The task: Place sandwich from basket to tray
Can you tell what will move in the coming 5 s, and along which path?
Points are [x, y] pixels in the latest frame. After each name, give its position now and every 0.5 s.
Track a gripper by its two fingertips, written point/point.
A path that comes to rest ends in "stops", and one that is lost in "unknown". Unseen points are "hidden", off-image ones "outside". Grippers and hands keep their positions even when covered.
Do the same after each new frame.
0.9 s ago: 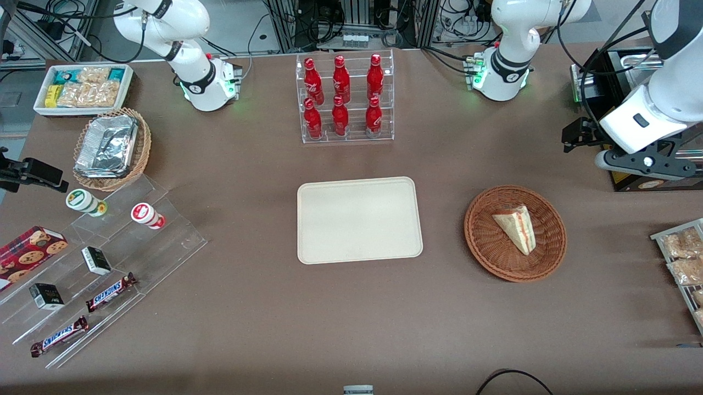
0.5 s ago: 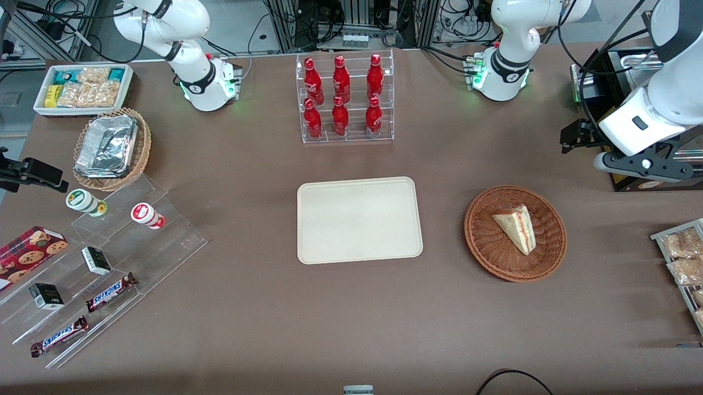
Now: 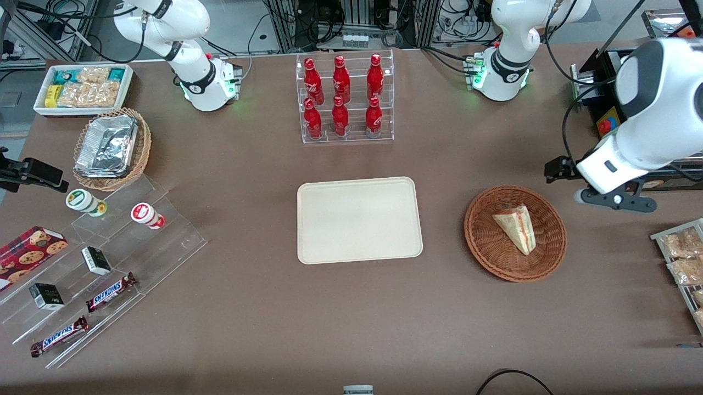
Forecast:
wrapped triangular sandwich: [517, 228] [517, 228] [517, 228] [517, 228] [517, 228] [517, 227] [517, 226] [473, 232] [430, 238] [387, 235] [364, 227]
gripper: [549, 181]/[589, 187] [528, 201]/[563, 206] [523, 210]/[554, 204] [517, 220]/[540, 203] [510, 225]/[531, 206] [505, 225]/[523, 210] [512, 217]/[520, 213] [496, 217]/[501, 215] [431, 222]/[437, 221] [379, 216]/[384, 216] [354, 210]/[358, 210]

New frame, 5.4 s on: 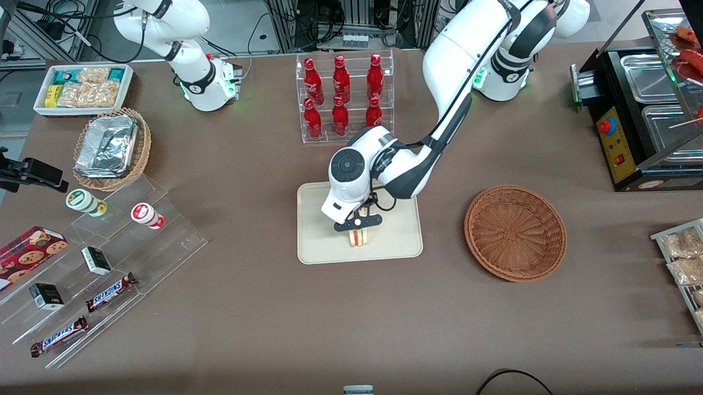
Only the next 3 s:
gripper: [353, 210]/[358, 209] [353, 211]/[359, 209] [339, 218]/[365, 210] [360, 224]/[393, 212] [446, 233]/[483, 229] [515, 216]/[554, 219] [557, 179]/[598, 184]

